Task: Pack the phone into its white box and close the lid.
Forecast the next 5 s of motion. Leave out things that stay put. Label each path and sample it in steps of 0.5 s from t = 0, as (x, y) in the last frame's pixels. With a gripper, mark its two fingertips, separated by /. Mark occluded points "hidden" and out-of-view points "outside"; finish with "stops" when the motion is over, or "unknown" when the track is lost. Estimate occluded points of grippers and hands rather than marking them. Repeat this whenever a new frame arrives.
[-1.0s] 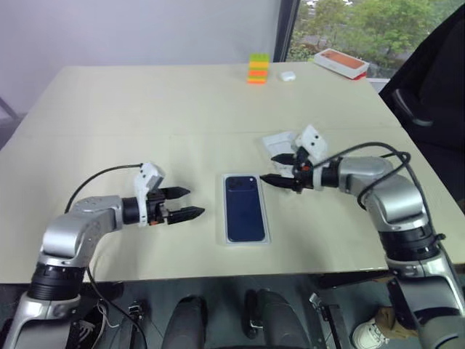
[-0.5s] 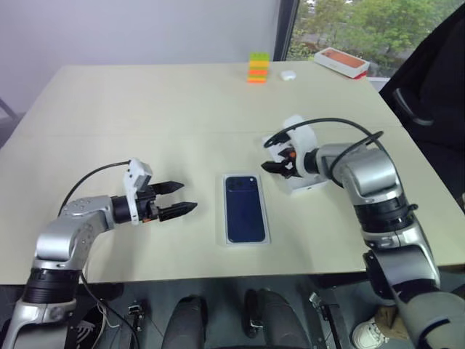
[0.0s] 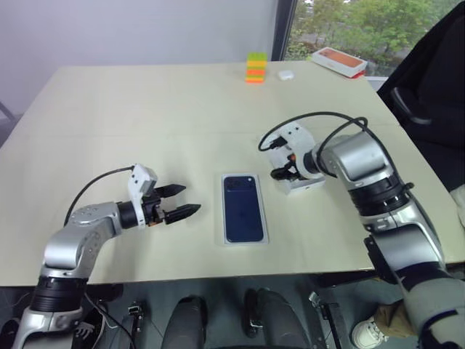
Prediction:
white phone box lid: (294, 162) (294, 162) (293, 159) (247, 125) (217, 125) (207, 148) (204, 187) (209, 195) (215, 200) (227, 202) (236, 209)
left gripper: (187, 188)/(201, 206) (189, 185)/(205, 203) (190, 185)/(206, 203) (178, 173)/(194, 190) (158, 161)/(174, 176) (150, 158)/(168, 173) (161, 160)/(177, 176) (175, 172)/(188, 185) (201, 187)/(202, 189) (221, 184)/(221, 187) (228, 190)/(228, 192)
right gripper: (283, 167)/(270, 174) (278, 168)/(266, 175) (273, 167)/(268, 169) (238, 133)/(233, 133) (215, 130)/(211, 128) (206, 156)/(201, 154) (202, 187)/(197, 185) (206, 195)/(202, 192) (215, 194)/(213, 193) (245, 170)/(245, 178) (273, 172)/(263, 182)

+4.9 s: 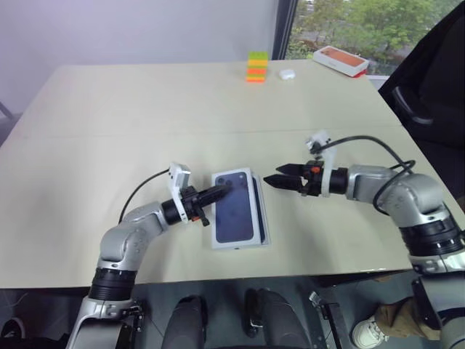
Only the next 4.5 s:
white phone box lid: (235, 209) (237, 209) (240, 208) (247, 207) (249, 208) stops
left gripper: (231, 186)/(232, 188) (215, 203)/(215, 206) (213, 217)/(213, 219) (223, 211)/(223, 213) (225, 210)/(225, 212) (218, 197)/(218, 199) (237, 189)/(237, 192) (231, 213)/(231, 215) (221, 209)/(221, 211) (176, 171)/(188, 188)
right gripper: (275, 169)/(263, 179) (265, 188)/(261, 193) (260, 200)/(260, 202) (267, 202)/(267, 204) (269, 205)/(269, 207) (273, 189)/(273, 192) (258, 182)/(258, 184) (260, 210)/(260, 212) (261, 208)/(261, 210) (283, 168)/(277, 192)

